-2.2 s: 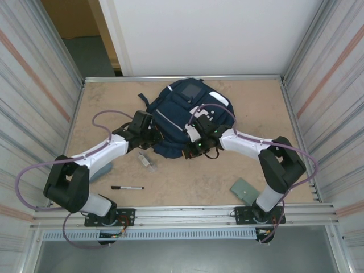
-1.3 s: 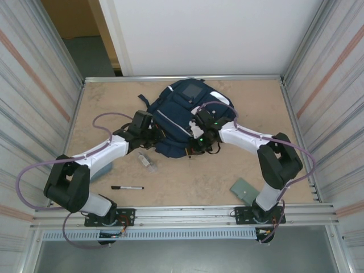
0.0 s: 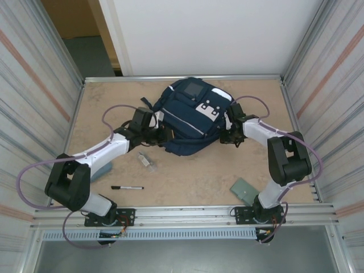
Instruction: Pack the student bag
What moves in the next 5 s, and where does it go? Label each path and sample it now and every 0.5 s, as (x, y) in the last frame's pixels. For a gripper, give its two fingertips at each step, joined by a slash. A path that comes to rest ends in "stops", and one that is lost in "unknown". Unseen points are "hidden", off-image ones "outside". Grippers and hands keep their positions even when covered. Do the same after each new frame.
navy blue backpack: (192, 115) (195, 118) (195, 118) (195, 118) (193, 118) (189, 119) (187, 121) (188, 122) (189, 123) stops
robot's left gripper: (172, 137)/(174, 137) (163, 134)/(171, 133) (160, 134)/(168, 131) (169, 127)/(169, 126) (169, 118)/(169, 118) (164, 118)/(164, 118) (162, 120)/(162, 120) (161, 123)/(161, 123) (162, 126)/(162, 126) (163, 130)/(163, 130) (164, 131)/(164, 131)
robot's right gripper: (224, 140)/(228, 140) (231, 128)/(241, 129) (230, 126)/(242, 127) (221, 131)/(232, 131) (217, 127)/(227, 125) (214, 134)/(221, 132) (213, 136)/(215, 135) (211, 138)/(212, 138) (206, 143)/(207, 144) (210, 144)/(215, 146) (210, 143)/(216, 142)

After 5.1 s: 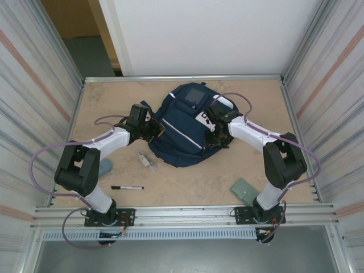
navy blue backpack: (191, 124) (191, 124) (192, 124) (192, 124) (195, 124) (196, 123) (196, 124) (198, 124) (201, 121) stops
robot's left gripper: (164, 131)/(164, 131) (164, 131)/(164, 131) (164, 131)/(164, 131) (166, 131)/(166, 131) (169, 133)/(169, 133) (169, 133)/(169, 133) (169, 133)/(169, 133) (169, 131)/(169, 131) (171, 120)/(174, 117) (177, 131)/(182, 127) (178, 139)/(185, 136)
robot's right gripper: (210, 143)/(216, 142) (212, 144)/(215, 144) (212, 142)/(213, 142) (214, 140)/(222, 144) (218, 143)/(222, 146) (217, 143)/(220, 144) (217, 141)/(218, 142) (213, 146)/(214, 147) (215, 146)/(220, 148) (216, 143)/(222, 142) (213, 143)/(220, 142)

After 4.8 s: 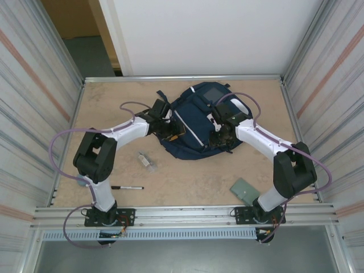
robot's left gripper: (178, 137)/(184, 134) (182, 139)/(187, 136) (185, 135)/(185, 134) (188, 126)/(188, 125) (190, 120)/(191, 120) (190, 119)/(190, 118) (190, 117)/(190, 117) (190, 116)/(190, 116) stops
robot's right gripper: (214, 142)/(221, 141) (211, 144)/(218, 143) (213, 149)/(221, 147) (212, 147)/(221, 146) (212, 145)/(221, 143) (219, 142)/(226, 142) (220, 137)/(226, 137) (222, 135)/(228, 136) (222, 137)/(229, 137) (229, 136)/(233, 136) (222, 137)/(229, 136)

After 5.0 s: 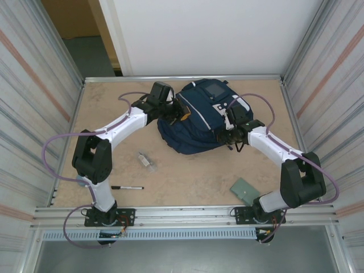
robot's left gripper: (189, 114)/(189, 114) (189, 114)/(190, 114) (189, 114)/(189, 114) (189, 114)/(189, 114) (189, 114)/(189, 114) (188, 114)/(188, 113) (187, 115)/(188, 114) (188, 115)/(188, 114) (187, 115)/(187, 115) (189, 121)/(189, 121) (184, 129)/(188, 126)
robot's right gripper: (222, 137)/(229, 136) (219, 138)/(225, 136) (222, 132)/(228, 130) (224, 130)/(228, 129) (220, 135)/(225, 133) (220, 134)/(221, 134) (217, 137)/(217, 137) (206, 142)/(206, 142) (194, 142)/(194, 142) (190, 142)/(194, 140) (208, 138)/(214, 135)

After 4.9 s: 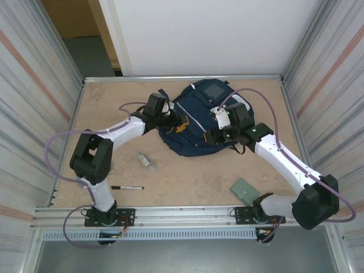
navy blue backpack: (206, 117) (206, 118) (206, 118) (206, 118) (206, 118) (207, 119) (207, 120) (203, 120) (206, 123) (212, 125) (209, 125)
robot's left gripper: (186, 127)/(189, 124) (189, 145)/(195, 143) (191, 147)/(199, 147) (193, 150)/(201, 150) (196, 149)/(196, 149) (205, 143)/(205, 143) (206, 145)/(206, 145) (171, 134)/(171, 134) (192, 140)/(192, 140) (198, 149)/(198, 149) (177, 133)/(177, 133)
robot's right gripper: (207, 135)/(213, 132) (217, 131)/(227, 122) (222, 130)/(233, 122) (220, 131)/(231, 123) (218, 132)/(230, 127) (218, 137)/(228, 147) (209, 139)/(209, 140) (213, 135)/(214, 136) (204, 140)/(212, 152) (206, 147)/(207, 148) (213, 143)/(213, 143)

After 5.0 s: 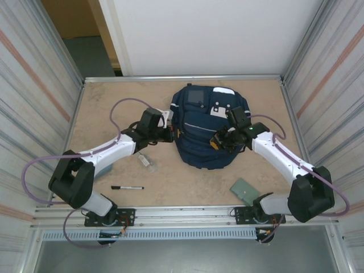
navy blue backpack: (209, 125) (213, 126) (216, 127) (211, 126) (204, 125) (203, 124) (203, 124) (202, 123) (201, 124) (198, 124) (196, 125)
robot's left gripper: (177, 133)/(178, 133) (183, 134)/(183, 134) (206, 150)/(206, 150) (177, 130)/(178, 130) (166, 128)/(172, 128) (185, 132)/(194, 150) (189, 128)/(193, 142) (193, 134)/(193, 134) (193, 135)/(193, 136) (188, 129)/(193, 143) (166, 138)/(181, 145)
robot's right gripper: (213, 143)/(213, 143) (216, 141)/(223, 151) (219, 149)/(219, 149) (212, 145)/(212, 145) (205, 141)/(205, 141) (204, 139)/(205, 140) (203, 138)/(204, 139) (203, 132)/(210, 137) (217, 129)/(224, 137) (211, 124)/(211, 124) (199, 102)/(199, 102)

